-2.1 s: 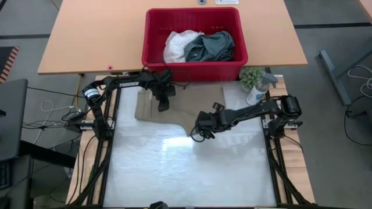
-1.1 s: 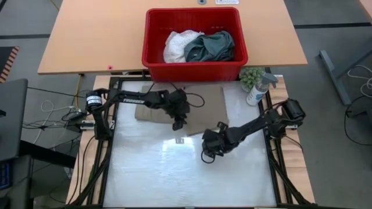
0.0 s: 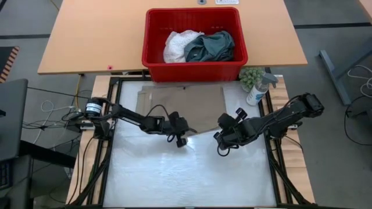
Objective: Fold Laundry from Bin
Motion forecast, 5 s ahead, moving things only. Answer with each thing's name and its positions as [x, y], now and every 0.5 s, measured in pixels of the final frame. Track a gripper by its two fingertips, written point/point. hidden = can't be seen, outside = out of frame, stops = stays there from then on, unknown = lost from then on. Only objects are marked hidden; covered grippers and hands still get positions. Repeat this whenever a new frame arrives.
khaki shorts: [184, 107] [183, 110] [189, 126] stops
robot's left gripper: [189, 130]/[189, 130] [186, 137]/[186, 137] [197, 158]/[197, 158] [198, 128]/[198, 128] [177, 120]/[177, 120] [168, 108]/[168, 108] [154, 108]/[154, 108] [150, 115]/[150, 115] [152, 133]/[153, 136] [141, 125]/[147, 126] [137, 130]/[144, 129]
robot's right gripper: [221, 119]/[222, 119] [221, 121]/[221, 120] [220, 127]/[220, 127] [222, 130]/[223, 130] [211, 131]/[211, 131] [189, 127]/[189, 127] [175, 122]/[175, 122] [176, 125]/[176, 125] [178, 132]/[178, 130] [205, 137]/[209, 127] [210, 140]/[214, 130]

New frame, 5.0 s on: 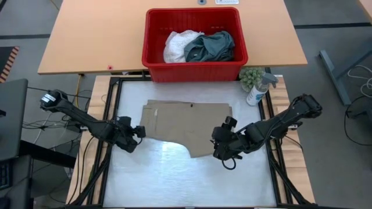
khaki shorts: [189, 126] [189, 126] [189, 126] [189, 126] [187, 124] [186, 122] [186, 122] [189, 121] [193, 121] [197, 122] [196, 121]
robot's left gripper: [137, 130]/[144, 129] [144, 137]/[150, 133] [154, 138]/[158, 133] [149, 137]/[155, 132] [146, 126]/[151, 121] [146, 120]/[146, 120] [147, 119]/[148, 119] [151, 117]/[152, 117] [162, 114]/[162, 114] [173, 113]/[173, 113] [177, 116]/[177, 116]
robot's right gripper: [210, 140]/[214, 130] [208, 142]/[212, 131] [208, 142]/[212, 132] [208, 142]/[212, 132] [207, 140]/[211, 131] [200, 129]/[204, 123] [196, 112]/[196, 112] [187, 123]/[187, 123] [188, 126]/[188, 126] [189, 126]/[189, 126] [184, 123]/[184, 123]

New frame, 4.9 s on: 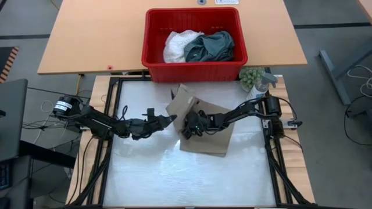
khaki shorts: [197, 122] [192, 119] [201, 119] [208, 125] [206, 125] [201, 126] [196, 128] [192, 129] [188, 130] [184, 130] [184, 131]
robot's left gripper: [177, 116]/[177, 116] [176, 115]/[176, 115] [177, 116]/[177, 116] [177, 116]/[177, 116] [177, 117]/[178, 117] [176, 115]/[176, 115] [172, 114]/[173, 114] [174, 119]/[174, 119] [173, 121]/[173, 121] [176, 131]/[176, 131] [182, 139]/[183, 139]
robot's right gripper: [186, 123]/[186, 123] [175, 122]/[175, 122] [187, 120]/[187, 120] [198, 124]/[198, 124] [197, 137]/[197, 137] [176, 133]/[176, 133] [179, 134]/[179, 133] [206, 146]/[206, 146] [200, 147]/[200, 147] [197, 141]/[197, 141] [196, 139]/[196, 138]

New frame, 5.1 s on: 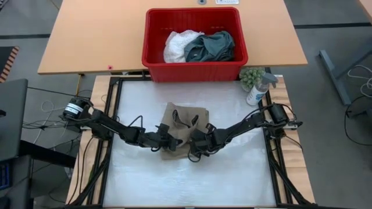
khaki shorts: [184, 132] [188, 134] [190, 136] [190, 136] [190, 136] [190, 136] [190, 139] [192, 141] [193, 144] stops
robot's left gripper: [182, 141]/[182, 141] [186, 143]/[186, 143] [187, 145]/[189, 149] [181, 143]/[184, 148] [181, 144]/[184, 148] [180, 144]/[183, 148] [179, 144]/[183, 148] [179, 143]/[182, 147] [178, 146]/[181, 151] [171, 163]/[171, 170] [173, 160]/[174, 167]
robot's right gripper: [197, 139]/[197, 139] [197, 138]/[197, 137] [205, 132]/[206, 132] [203, 134]/[207, 130] [201, 129]/[208, 124] [202, 126]/[208, 122] [202, 130]/[202, 130] [211, 143]/[214, 140] [212, 160]/[215, 152] [205, 164]/[207, 157] [204, 160]/[204, 152]

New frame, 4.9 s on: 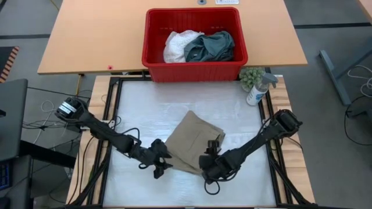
khaki shorts: [194, 144] [194, 144] [193, 143] [192, 143] [192, 151] [193, 160] [194, 164] [194, 164] [194, 165] [194, 162] [195, 162]
robot's left gripper: [172, 158]/[173, 166] [176, 161]/[177, 168] [177, 161]/[178, 168] [180, 161]/[181, 166] [179, 152]/[179, 152] [178, 151]/[178, 151] [179, 151]/[179, 151] [180, 153]/[180, 153] [180, 154]/[180, 154] [182, 159]/[182, 159] [188, 161]/[188, 161]
robot's right gripper: [204, 159]/[204, 152] [205, 160]/[205, 152] [206, 156]/[205, 149] [203, 151]/[203, 151] [197, 154]/[197, 154] [204, 176]/[203, 176] [209, 185]/[207, 178] [197, 178]/[197, 178] [197, 190]/[197, 190] [200, 188]/[200, 188] [202, 188]/[202, 188]

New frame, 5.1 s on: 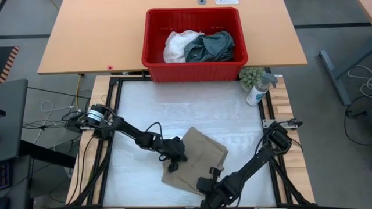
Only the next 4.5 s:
khaki shorts: [195, 162] [194, 155] [186, 149] [173, 144] [163, 140] [154, 137] [151, 130] [147, 119] [146, 110] [145, 109]
robot's left gripper: [186, 160]/[186, 160] [185, 151]/[185, 151] [181, 145]/[181, 145] [165, 129]/[165, 129] [150, 117]/[150, 117] [142, 107]/[142, 107] [142, 106]/[142, 106] [142, 105]/[142, 105] [141, 102]/[141, 102] [141, 102]/[141, 102]
robot's right gripper: [202, 188]/[202, 188] [220, 166]/[220, 166] [218, 155]/[218, 155] [202, 141]/[202, 141] [179, 116]/[179, 116] [175, 139]/[175, 139] [174, 151]/[174, 151] [168, 119]/[168, 119] [163, 98]/[163, 98] [163, 115]/[163, 115]

